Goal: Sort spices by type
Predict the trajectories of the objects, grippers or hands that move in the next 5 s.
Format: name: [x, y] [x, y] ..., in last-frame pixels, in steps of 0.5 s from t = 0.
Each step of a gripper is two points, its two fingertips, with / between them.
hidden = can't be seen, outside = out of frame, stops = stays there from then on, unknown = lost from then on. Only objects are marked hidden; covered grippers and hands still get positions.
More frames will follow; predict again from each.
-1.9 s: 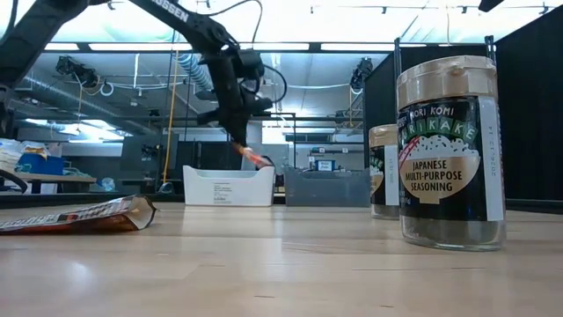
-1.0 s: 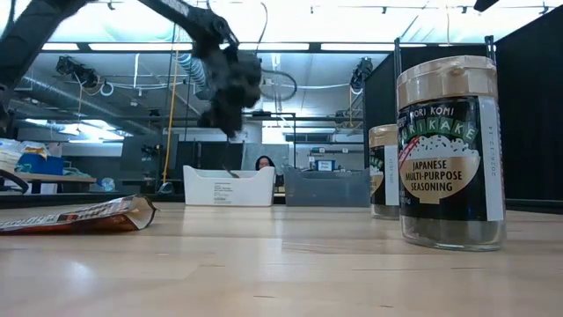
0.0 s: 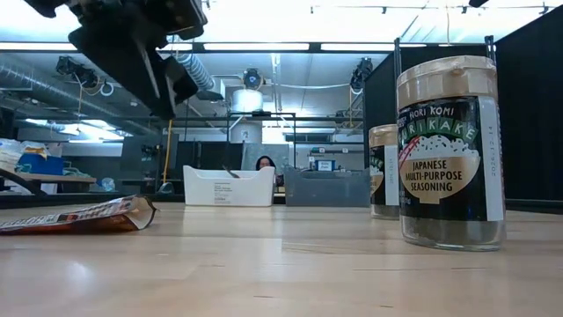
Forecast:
brown spice packet: [77, 217] [77, 217] [77, 217] [77, 217] [73, 218] [68, 219] [118, 208] [221, 163] [249, 122] [227, 139] [213, 164]
robot's left gripper: [172, 116]/[157, 102] [159, 99]/[131, 77] [176, 127]/[143, 122] [206, 174]/[150, 175] [175, 204]/[114, 201] [132, 214]/[109, 212] [154, 204]/[154, 204] [263, 117]/[263, 117] [255, 87]/[255, 87] [227, 120]/[227, 120] [219, 133]/[219, 133]
robot's right gripper: outside/[476, 7] outside/[475, 5] outside/[475, 6] [502, 10]/[493, 30] [502, 10]/[493, 31] [502, 11]/[493, 31] [502, 11]/[493, 31] [493, 11]/[486, 30] [488, 12]/[482, 30] [488, 12]/[482, 30] [484, 12]/[477, 30]

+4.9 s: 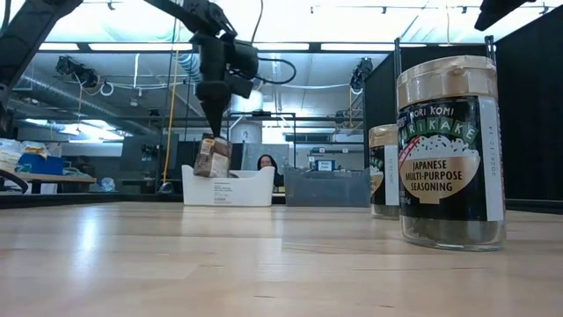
brown spice packet: [212, 159] [216, 185] hidden hidden hidden hidden hidden hidden hidden hidden hidden
furikake jar with tan lid: hidden hidden hidden hidden hidden hidden [376, 160] [344, 132] [355, 159] [354, 178] [353, 179]
robot's left gripper: [218, 136]/[217, 136] [223, 123]/[222, 123] [243, 10]/outside outside outside outside outside outside outside stops
robot's right gripper: [487, 12]/[481, 30] [473, 11]/[469, 28] [392, 41]/[397, 47] [388, 98]/[399, 100] [390, 150]/[397, 145] [390, 162]/[394, 157] [376, 145]/[381, 143] [339, 102]/[350, 102] [351, 150]/[358, 146] [352, 166]/[355, 160] [331, 93]/[335, 103]

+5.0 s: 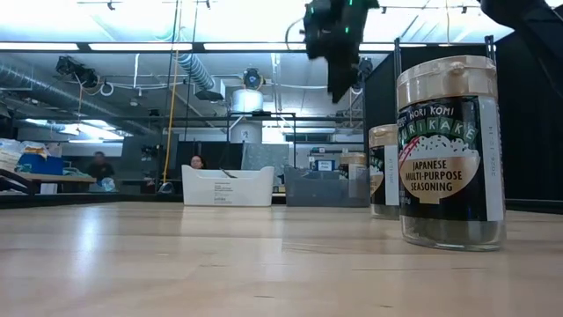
furikake jar with tan lid: [391, 172] [391, 172] [391, 172] [391, 172] [391, 172] [389, 173] [338, 117] [327, 121] [318, 150] [321, 161] [324, 172]
robot's right gripper: [331, 93]/[335, 103] [369, 43]/[353, 63] [394, 84]/[377, 100] [392, 120]/[375, 130] [401, 139]/[385, 146] [397, 149]/[383, 151] [332, 90]/[337, 95] [321, 112]/[331, 114] [313, 140]/[323, 139] [319, 154]/[328, 153] [317, 150]/[328, 151]

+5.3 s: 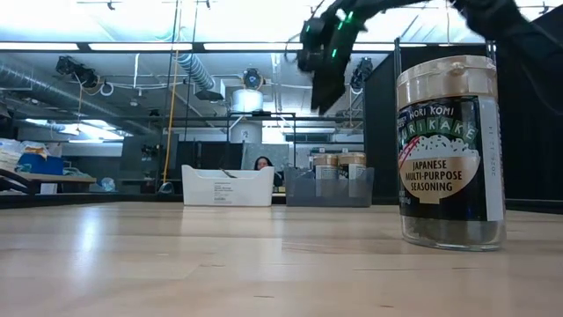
furikake jar with tan lid: [450, 154] [450, 154] [450, 154] [450, 154] [446, 156] [417, 152] [341, 119] [304, 106] [306, 126] [306, 147] [305, 163]
robot's right gripper: [313, 110]/[321, 115] [350, 16]/[336, 46] [430, 28]/[395, 68] [441, 11]/[398, 71] [461, 78]/[415, 121] [437, 115]/[412, 134] [317, 85]/[318, 95] [303, 91]/[314, 93] [301, 114]/[313, 116] [304, 135]/[316, 137] [304, 152]/[315, 155]

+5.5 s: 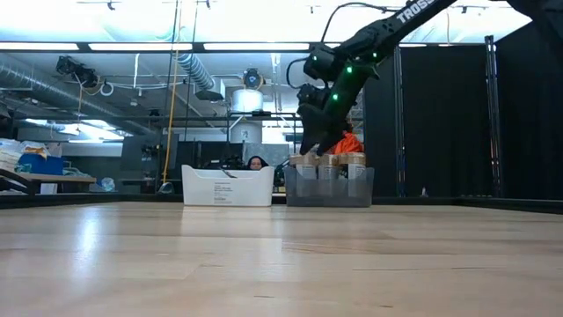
robot's left gripper: outside outside outside outside [172, 25]/[165, 5] [165, 51]/[159, 31] [159, 51]/[150, 31] [157, 48]/[147, 27] stops
robot's right gripper: [302, 152]/[318, 154] [298, 32]/[305, 50] outside outside outside/[460, 5] outside/[461, 17] outside/[459, 23] stops

